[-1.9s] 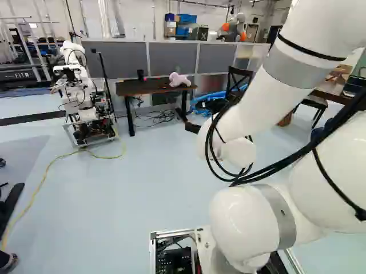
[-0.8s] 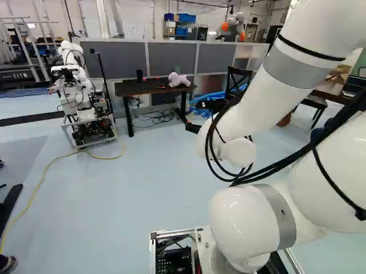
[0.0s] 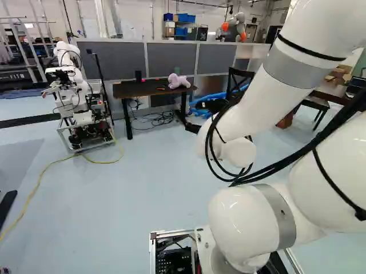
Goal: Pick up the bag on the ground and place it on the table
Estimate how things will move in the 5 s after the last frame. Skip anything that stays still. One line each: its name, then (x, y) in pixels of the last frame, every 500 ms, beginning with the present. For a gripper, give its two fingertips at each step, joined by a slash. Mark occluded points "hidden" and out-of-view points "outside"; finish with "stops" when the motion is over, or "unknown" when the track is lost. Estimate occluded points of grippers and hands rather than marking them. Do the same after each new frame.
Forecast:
yellow and tan tote bag: hidden hidden (241, 138) (241, 142) hidden (208, 152) (204, 156) (202, 163) (204, 172) (207, 179) (210, 186)

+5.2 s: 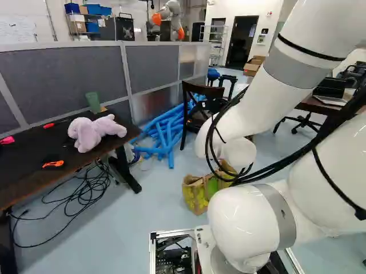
robot's right gripper: (189, 123)/(214, 122) (189, 122)/(213, 121) (188, 119)/(212, 119) (189, 119)/(213, 118) (191, 124)/(213, 124) (193, 129)/(214, 131) (194, 134)/(215, 136) (195, 139)/(214, 143) (195, 144)/(214, 149) (195, 149)/(213, 155) (194, 154)/(212, 161)

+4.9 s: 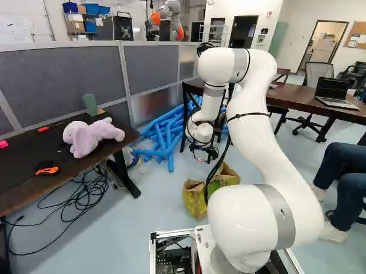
robot's right gripper: (194, 153)/(212, 160) (194, 158)/(211, 165) (194, 161)/(209, 173) (195, 164)/(206, 178) (195, 168)/(206, 182) (196, 171)/(206, 185) (196, 173)/(207, 187) (197, 178)/(207, 192) (196, 183)/(206, 197) (198, 187)/(204, 196) (200, 191)/(201, 193)

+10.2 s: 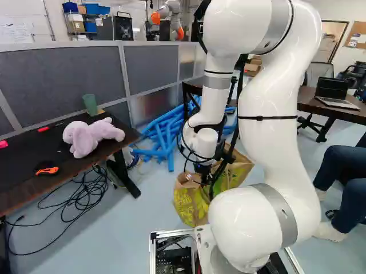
yellow and tan tote bag: (210, 186) (214, 180) (220, 172) (227, 163) (231, 156) (234, 154) (238, 154) (243, 155) (244, 153) (242, 147) (237, 136)
robot's right gripper: (200, 187)/(202, 189) (202, 182)/(204, 184) (208, 174)/(209, 176) (214, 163)/(215, 165) (219, 152)/(221, 154) (224, 151)/(226, 152) (232, 154)/(234, 155) (239, 155)/(242, 156) (246, 151)/(249, 151) (241, 140)/(244, 140) (237, 132)/(240, 132)

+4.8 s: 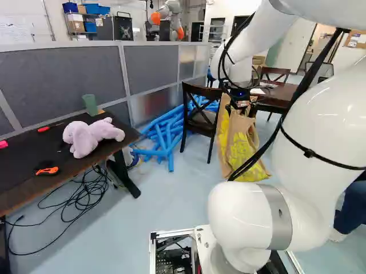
yellow and tan tote bag: (240, 142) (234, 129) (228, 121) (220, 111) (213, 103) (205, 95) (202, 92) (200, 88) stops
robot's right gripper: (239, 136)/(242, 136) (232, 124)/(235, 124) (229, 116)/(232, 116) (218, 106)/(221, 106) (212, 100)/(214, 100) (202, 92)/(205, 92) (197, 83)/(200, 83) stops

